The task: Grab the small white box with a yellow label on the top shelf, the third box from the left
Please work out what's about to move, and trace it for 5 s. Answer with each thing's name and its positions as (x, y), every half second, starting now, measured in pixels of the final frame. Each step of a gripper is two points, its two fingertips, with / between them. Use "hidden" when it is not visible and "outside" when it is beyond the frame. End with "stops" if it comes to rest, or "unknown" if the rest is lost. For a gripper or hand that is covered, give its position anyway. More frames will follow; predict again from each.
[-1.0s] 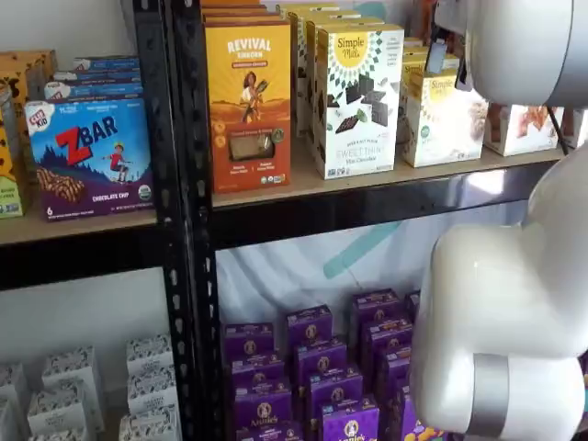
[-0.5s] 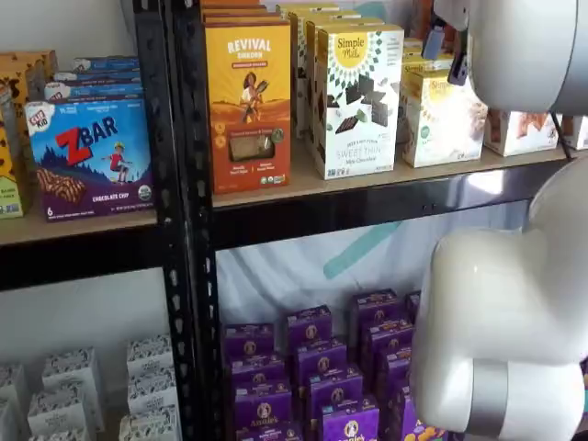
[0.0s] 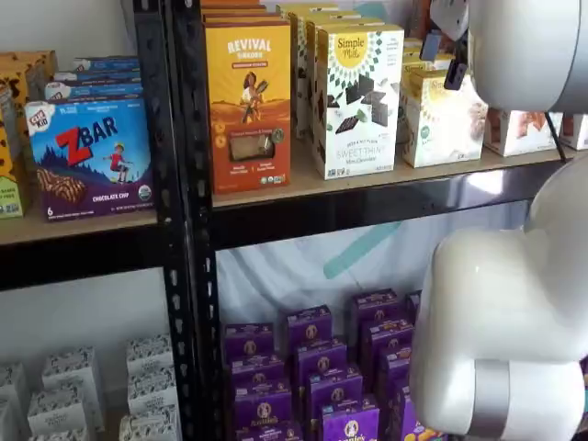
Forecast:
small white box with yellow label: (444, 118) (444, 118) (444, 118) (444, 118) (444, 118) (446, 118) (446, 117) (448, 115) (452, 115) (457, 120) (464, 140)
robot gripper: (426, 60)/(451, 88) (425, 69)/(452, 92) (425, 74)/(452, 97) (424, 81)/(450, 105) (426, 85)/(448, 107) (428, 89)/(446, 106) (430, 91)/(444, 105) (433, 90)/(445, 103) (438, 90)/(450, 103) (445, 95)/(457, 108) (455, 113)/(467, 127)

